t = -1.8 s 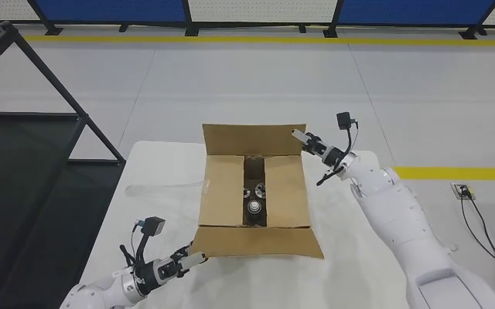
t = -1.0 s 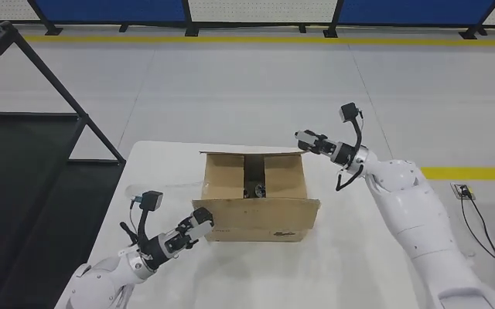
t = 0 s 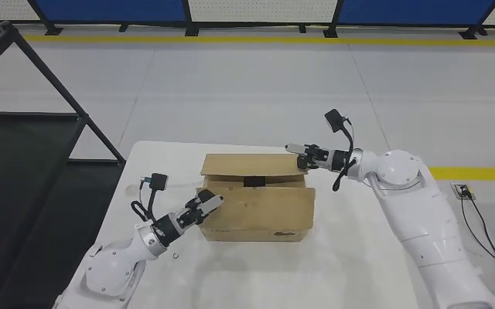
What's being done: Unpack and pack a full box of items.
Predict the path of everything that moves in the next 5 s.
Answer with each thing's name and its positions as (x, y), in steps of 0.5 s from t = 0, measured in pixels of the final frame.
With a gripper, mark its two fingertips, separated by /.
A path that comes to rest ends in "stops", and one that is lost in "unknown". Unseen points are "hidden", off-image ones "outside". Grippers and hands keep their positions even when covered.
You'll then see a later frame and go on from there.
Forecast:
clear tape strip: (164, 189) (164, 189) (164, 189) (164, 189) (164, 189) (164, 189) (164, 189) (164, 189) (157, 184) (146, 176) (133, 170)
robot's left gripper: (212, 196)/(221, 199) (213, 192)/(223, 192) (217, 185)/(232, 180) (212, 175)/(221, 170) (145, 186)/(131, 171) (155, 192)/(144, 174) (176, 205)/(168, 182) (186, 195)/(175, 170) (179, 183)/(162, 162) (169, 174)/(148, 156) (165, 170)/(142, 155)
robot's right gripper: (286, 146)/(299, 158) (284, 145)/(296, 166) (283, 144)/(293, 175) (285, 152)/(292, 180) (293, 161)/(293, 184) stops

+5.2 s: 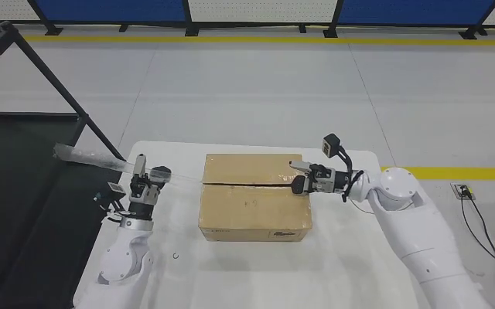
clear tape strip: (128, 168) (126, 167) (126, 170) (126, 182) (124, 182) (123, 179) (126, 173) (144, 160) (153, 164) (162, 180) (178, 188)
robot's left gripper: (163, 169)/(139, 156) (161, 169)/(137, 157) (154, 171)/(138, 159) (141, 182)/(131, 170) (138, 188)/(128, 177) (141, 179)/(131, 170) (147, 173)/(138, 165) (158, 169)/(152, 162) (163, 171)/(162, 164) (124, 195)/(116, 180) (174, 213)/(173, 197)
robot's right gripper: (291, 161)/(293, 185) (288, 157)/(290, 183) (290, 156)/(291, 182) (288, 156)/(290, 182) (287, 155)/(289, 181) (287, 155)/(289, 181) (281, 155)/(282, 183) (285, 153)/(284, 181) (285, 154)/(285, 182) (285, 151)/(285, 180) (283, 150)/(285, 179)

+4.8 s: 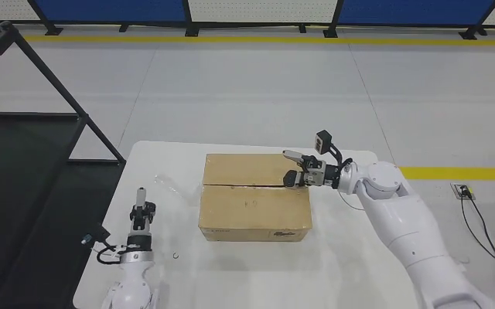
clear tape strip: (178, 188) (178, 188) (178, 188) (178, 187) (178, 186) (178, 186) (178, 186) (178, 186) (177, 185) (174, 186) (162, 188)
robot's left gripper: (145, 204)/(140, 189) (186, 213)/(177, 191) (188, 210)/(175, 186) (198, 205)/(186, 178) (170, 186)/(149, 165) (184, 202)/(171, 177) (183, 200)/(168, 178) (190, 214)/(178, 191) (198, 201)/(183, 176) (180, 188)/(158, 167) (160, 181)/(137, 164)

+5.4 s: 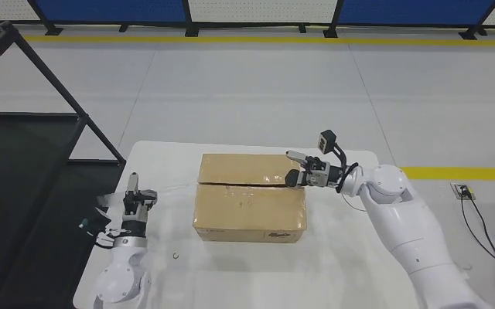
clear tape strip: (147, 195) (153, 205) (155, 208) (157, 211) (157, 210) (157, 209) (153, 195) (149, 178) (152, 164) (183, 166) (213, 168)
robot's left gripper: (148, 193)/(132, 174) (154, 209)/(150, 186) (160, 227)/(162, 201) (172, 230)/(171, 203) (173, 207)/(164, 184) (157, 207)/(147, 190) (146, 192)/(133, 177) (159, 173)/(152, 160) (196, 163)/(206, 150) (215, 162)/(235, 149) (231, 161)/(258, 152)
robot's right gripper: (288, 151)/(287, 178) (284, 153)/(285, 180) (283, 153)/(284, 180) (280, 153)/(283, 180) (283, 153)/(284, 180) (283, 153)/(285, 180) (285, 154)/(286, 181) (288, 159)/(288, 183) (293, 159)/(292, 183) (298, 158)/(296, 183) (303, 156)/(300, 181)

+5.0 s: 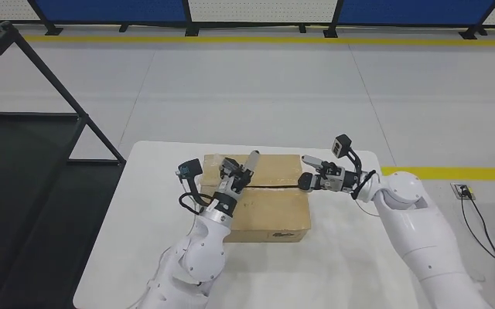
clear tape strip: (213, 168) (210, 167) (209, 162) (201, 162) (211, 164) (198, 158) (208, 162) (237, 156) (257, 151) (267, 148) (280, 142)
robot's left gripper: (231, 161)/(258, 152) (227, 162)/(253, 151) (215, 156)/(236, 143) (208, 156)/(227, 145) (217, 157)/(243, 149) (203, 145)/(206, 143) (207, 145)/(169, 131) (237, 137)/(201, 124) (258, 130)/(227, 122) (257, 127)/(227, 120) (250, 132)/(222, 123)
robot's right gripper: (303, 156)/(300, 181) (303, 157)/(299, 183) (299, 159)/(297, 184) (297, 159)/(295, 184) (297, 162)/(295, 186) (298, 162)/(296, 185) (305, 157)/(295, 180) (308, 159)/(284, 190) (319, 150)/(285, 190) (298, 162)/(296, 165) (321, 143)/(320, 144)

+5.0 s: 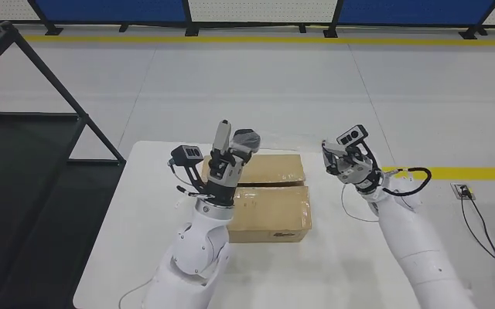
brown cardboard box: (254, 199) (254, 199) (254, 199) (254, 199) (254, 199) (254, 199) (258, 198) (271, 196) stops
clear tape strip: (280, 142) (274, 146) (268, 146) (272, 142) (288, 143) (293, 151) (299, 156) (300, 158) (308, 145) (299, 135) (311, 113)
robot's left gripper: (250, 132)/(222, 123) (233, 142)/(204, 133) (200, 163)/(171, 147) (172, 175)/(133, 158) (197, 195)/(160, 172) (211, 207)/(177, 180) (240, 214)/(209, 178) (260, 224)/(236, 185) (209, 191)/(218, 194) (212, 186)/(241, 215) (236, 189)/(261, 223)
robot's right gripper: (321, 143)/(320, 144) (337, 135)/(336, 135) (331, 133)/(330, 134) (317, 121)/(316, 121) (309, 114)/(308, 114) (304, 118)/(303, 118) (321, 131)/(321, 131) (312, 122)/(311, 122) (336, 97)/(335, 97) (323, 81)/(322, 81) (349, 34)/(348, 34)

